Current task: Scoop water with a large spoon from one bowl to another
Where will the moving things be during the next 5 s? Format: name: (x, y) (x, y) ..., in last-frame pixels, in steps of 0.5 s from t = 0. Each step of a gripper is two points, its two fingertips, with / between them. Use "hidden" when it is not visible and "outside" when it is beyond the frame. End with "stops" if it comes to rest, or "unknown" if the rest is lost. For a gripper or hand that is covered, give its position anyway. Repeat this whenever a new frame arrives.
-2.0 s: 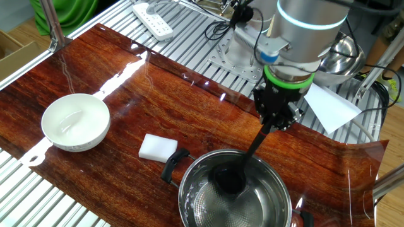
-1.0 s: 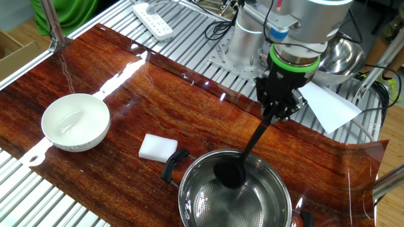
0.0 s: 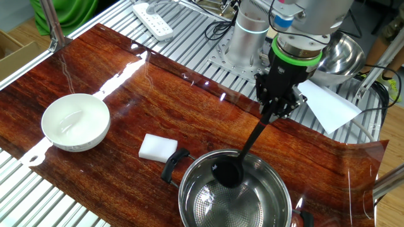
black ladle: (241, 152) (239, 158) (236, 160) (235, 159) (234, 158) (232, 156) (231, 152) (227, 148) (223, 146) (221, 144) (215, 141)
black robot gripper: (262, 117)/(271, 121) (258, 121)/(267, 126) (256, 122)/(265, 127) (255, 122)/(264, 127) (254, 119)/(263, 124) (253, 116)/(262, 121) (253, 112)/(261, 117) (249, 107)/(258, 112) (245, 103)/(254, 108) (242, 100)/(251, 105) (236, 96)/(246, 101)

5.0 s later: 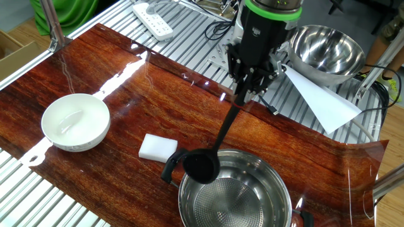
black ladle: (215, 141) (212, 140) (208, 138) (200, 137) (193, 135) (186, 134) (184, 133) (183, 133) (182, 133) (177, 133) (172, 133)
black robot gripper: (236, 96)/(246, 101) (232, 94)/(242, 98) (227, 91)/(237, 96) (216, 90)/(226, 93) (208, 87)/(218, 90) (199, 85)/(209, 89) (197, 84)/(207, 88) (197, 84)/(207, 88) (195, 84)/(205, 88) (189, 84)/(199, 87) (182, 84)/(193, 87)

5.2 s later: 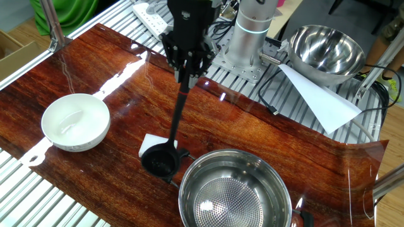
black ladle: (170, 132) (165, 131) (163, 130) (161, 127) (158, 124) (157, 125) (155, 126) stops
black robot gripper: (180, 84)/(191, 86) (173, 83)/(184, 85) (170, 81)/(181, 84) (168, 79)/(178, 81) (165, 76)/(175, 78) (163, 76)/(174, 78) (162, 78)/(172, 80) stops

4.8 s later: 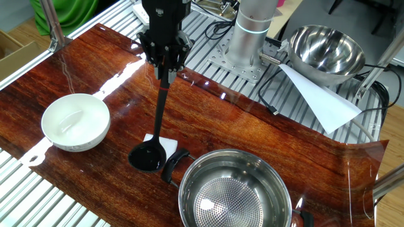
black ladle: (153, 128) (151, 128) (148, 126) (147, 125) (146, 125) (145, 124) (148, 125) stops

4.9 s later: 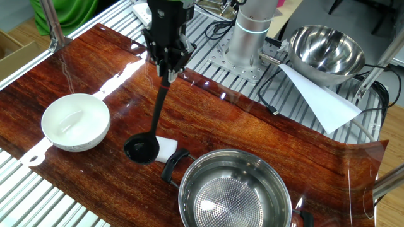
black ladle: (150, 123) (146, 119) (141, 117) (134, 113) (125, 110) (116, 105) (109, 101) (103, 97) (100, 95) stops
black robot gripper: (161, 78)/(171, 81) (158, 74)/(168, 77) (150, 71)/(160, 74) (143, 66)/(153, 69) (131, 63)/(141, 65) (122, 57)/(131, 59) (114, 52)/(124, 55) (107, 49)/(116, 51) (102, 47)/(111, 49) (100, 46)/(110, 48) (99, 45)/(108, 47)

